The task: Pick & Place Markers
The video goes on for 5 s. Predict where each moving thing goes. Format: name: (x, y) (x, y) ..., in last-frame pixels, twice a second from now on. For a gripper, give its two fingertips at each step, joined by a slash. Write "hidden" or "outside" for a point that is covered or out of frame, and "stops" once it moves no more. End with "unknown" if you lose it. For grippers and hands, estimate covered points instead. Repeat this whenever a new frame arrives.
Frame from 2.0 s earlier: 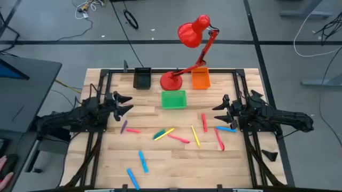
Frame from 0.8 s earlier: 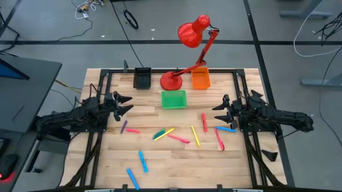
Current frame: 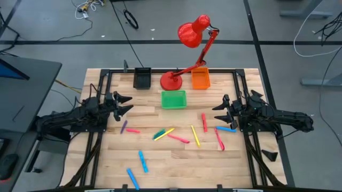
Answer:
robot's right gripper: (214, 117)/(212, 110) (214, 117)/(212, 110) (214, 117)/(212, 109) (213, 114)/(212, 107) (216, 96)/(218, 91) (220, 78)/(223, 74) (214, 80)/(219, 77) (210, 95)/(215, 93) (221, 111)/(225, 107) (226, 120)/(230, 114) (232, 125)/(234, 118)

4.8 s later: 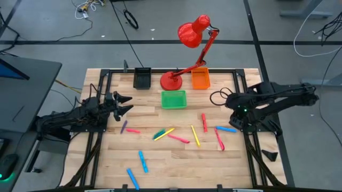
robot's right gripper: (230, 123)/(232, 117) (234, 129)/(236, 122) (233, 133)/(234, 126) (229, 135)/(230, 127) (226, 133)/(227, 126) (222, 132)/(223, 125) (222, 132)/(222, 126) (225, 131)/(225, 128) (226, 130)/(226, 128) (225, 128)/(225, 127) (223, 126)/(223, 124)

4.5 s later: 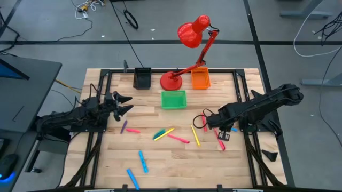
blue marker: (227, 127) (224, 124) (222, 120) (217, 115) (204, 106) (191, 95) (182, 90) (178, 89) (174, 92) (173, 95) (173, 97)
robot's right gripper: (225, 128)/(225, 127) (223, 126)/(223, 124) (221, 123)/(221, 122) (214, 116)/(214, 115) (201, 108)/(201, 106) (189, 97)/(190, 95) (181, 91)/(181, 90) (177, 91)/(177, 89) (173, 95)/(173, 93) (173, 99)/(172, 98) (172, 101)/(172, 97)

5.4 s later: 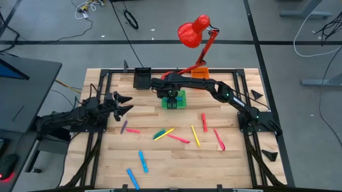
robot's right gripper: (173, 102)/(173, 96) (172, 102)/(172, 96) (170, 99)/(170, 93) (170, 99)/(170, 92) (169, 101)/(171, 95) (170, 105)/(174, 100) (188, 108)/(193, 104) (201, 112)/(208, 109) (205, 118)/(211, 116) (204, 119)/(211, 117) (203, 121)/(209, 119)

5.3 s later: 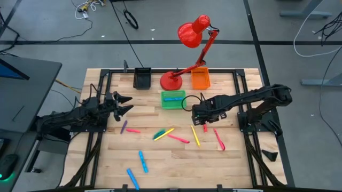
red marker: (204, 123) (204, 123) (204, 123) (205, 123) (206, 123) (206, 123) hidden hidden hidden (211, 117) (202, 112)
robot's right gripper: (202, 122)/(209, 121) (204, 126)/(210, 125) (202, 127)/(209, 126) (203, 128)/(208, 127) (205, 128)/(207, 127) (207, 126)/(208, 125) (206, 121)/(207, 119) (206, 117)/(207, 116) (214, 116)/(214, 114) (216, 119)/(216, 118) (208, 114)/(209, 112)

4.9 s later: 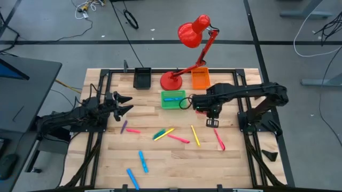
red marker: (205, 114) (191, 107) (181, 103) (178, 97) (175, 95) (174, 97) (173, 100) stops
robot's right gripper: (211, 115)/(211, 114) (197, 110)/(197, 108) (187, 105)/(187, 104) (184, 99)/(184, 97) (182, 97)/(182, 95) (178, 98)/(178, 96) (177, 100)/(177, 99) (177, 102)/(177, 100) (177, 105)/(177, 99) (176, 102)/(176, 95) (171, 101)/(172, 93)

